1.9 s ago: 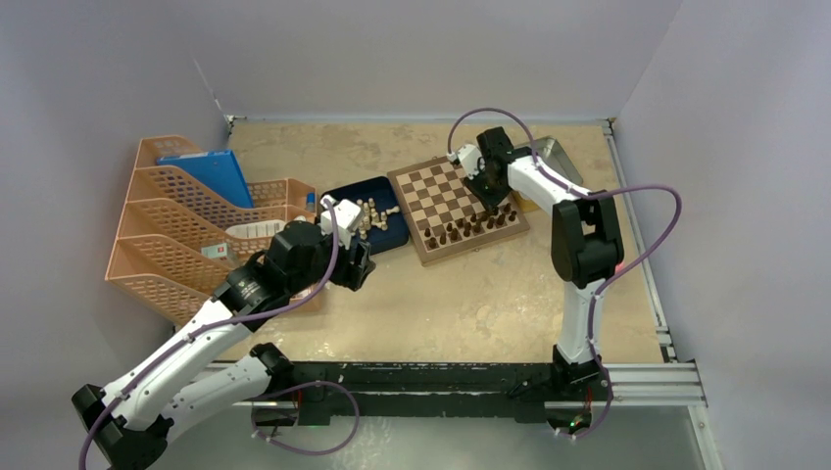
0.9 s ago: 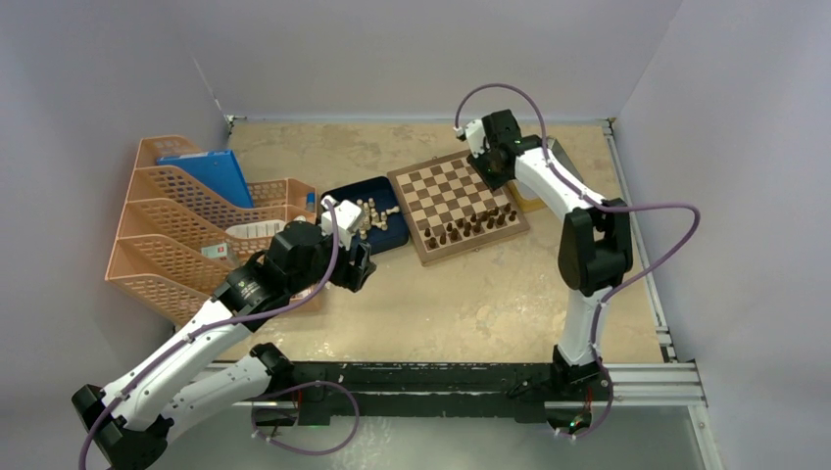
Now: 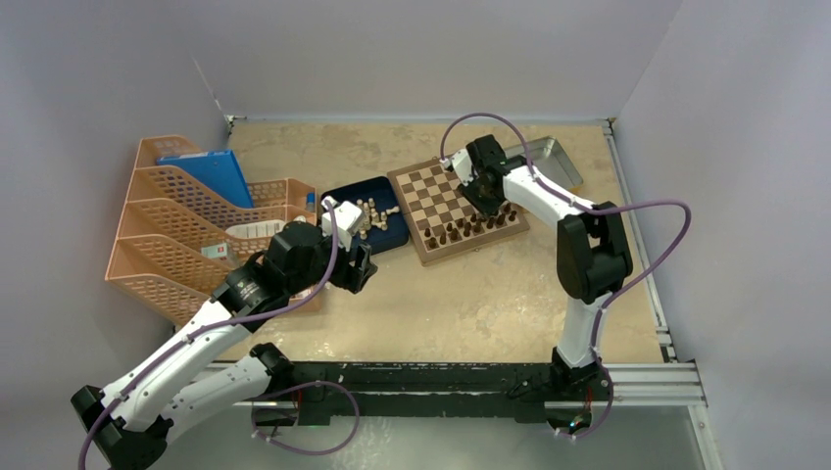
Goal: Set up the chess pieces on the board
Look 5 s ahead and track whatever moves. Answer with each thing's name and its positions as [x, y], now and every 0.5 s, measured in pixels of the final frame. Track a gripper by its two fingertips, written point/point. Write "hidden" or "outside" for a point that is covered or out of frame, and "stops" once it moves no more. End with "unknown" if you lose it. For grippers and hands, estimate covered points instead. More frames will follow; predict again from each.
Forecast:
dark chess pawn: hidden hidden hidden hidden hidden [473, 217] [473, 217] hidden hidden hidden [431, 210]
robot's right gripper: [484, 213]/[491, 206] [486, 211]/[493, 205] [484, 213]/[490, 207] [483, 215]/[488, 210] [481, 202]/[483, 199] [457, 182]/[460, 181] [435, 196]/[438, 195] [422, 206]/[425, 205] [423, 207]/[427, 206] [424, 203]/[435, 199] [427, 197]/[438, 193]

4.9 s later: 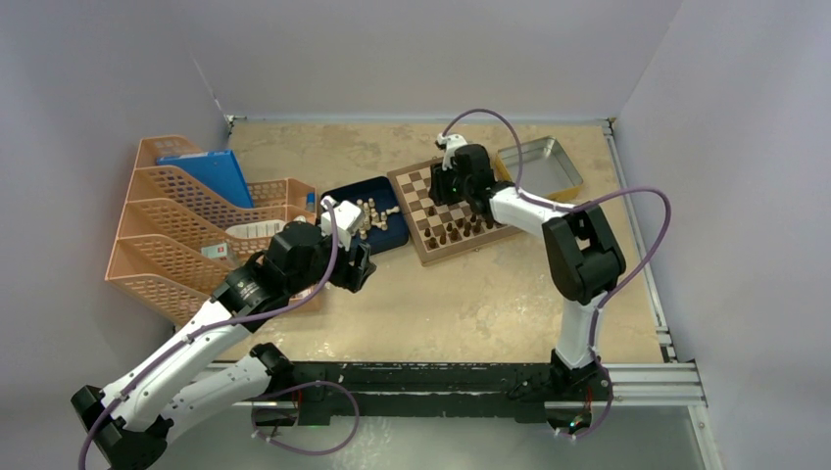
dark chess pawn: [431, 210] [431, 210] hidden hidden hidden hidden hidden hidden hidden [439, 227] hidden
robot's right gripper: [429, 195]/[440, 191] [425, 197]/[434, 193] [426, 205]/[434, 201] [430, 208]/[432, 207] [434, 212]/[436, 210] [437, 219]/[439, 218] [435, 221]/[438, 219] [434, 227]/[439, 224] [430, 220]/[438, 216] [432, 218]/[442, 213] [435, 224]/[444, 220]

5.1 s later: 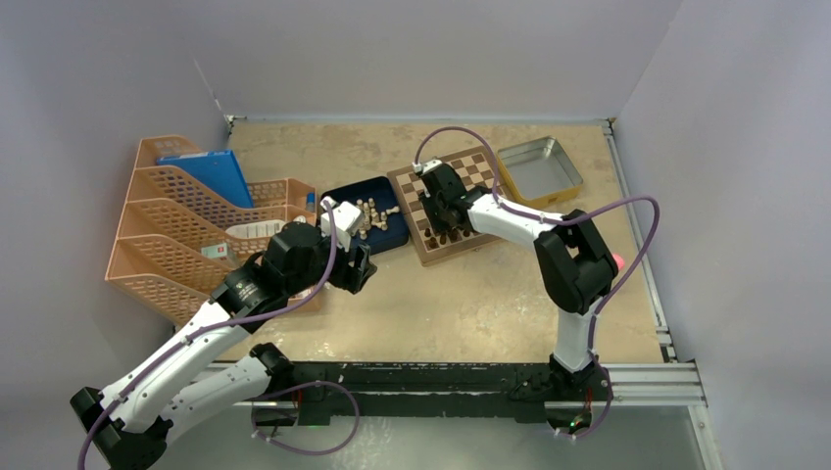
robot's right gripper: [436, 224]/[443, 221] [434, 225]/[439, 223] [434, 227]/[439, 225] [433, 218]/[441, 215] [471, 185]/[480, 184] [488, 197]/[496, 195] [487, 205]/[494, 203] [488, 212]/[494, 211] [486, 213]/[492, 212] stops

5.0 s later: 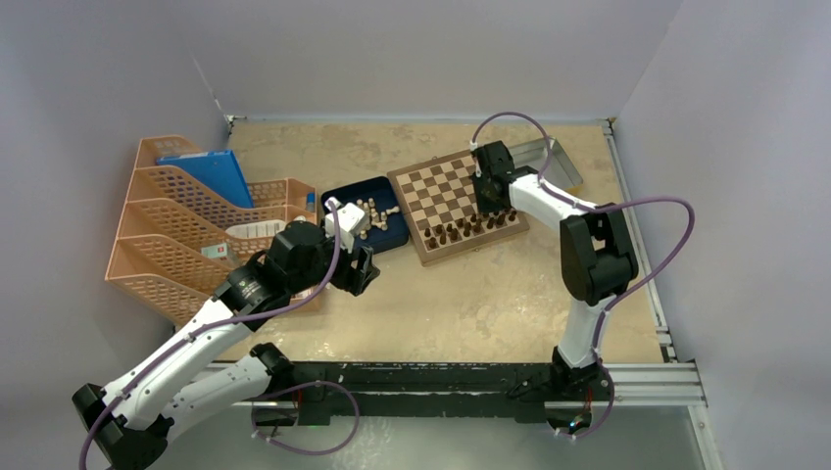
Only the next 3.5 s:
robot's left gripper: [356, 253]/[379, 270] [356, 253]/[379, 270] [357, 253]/[379, 270] [355, 253]/[379, 269] [353, 241]/[382, 255] [358, 236]/[386, 242] stops
robot's right gripper: [484, 210]/[487, 209] [480, 210]/[486, 209] [479, 205]/[486, 204] [478, 191]/[488, 190] [470, 179]/[489, 176] [465, 184]/[499, 176] [471, 201]/[503, 195] [469, 202]/[500, 196]

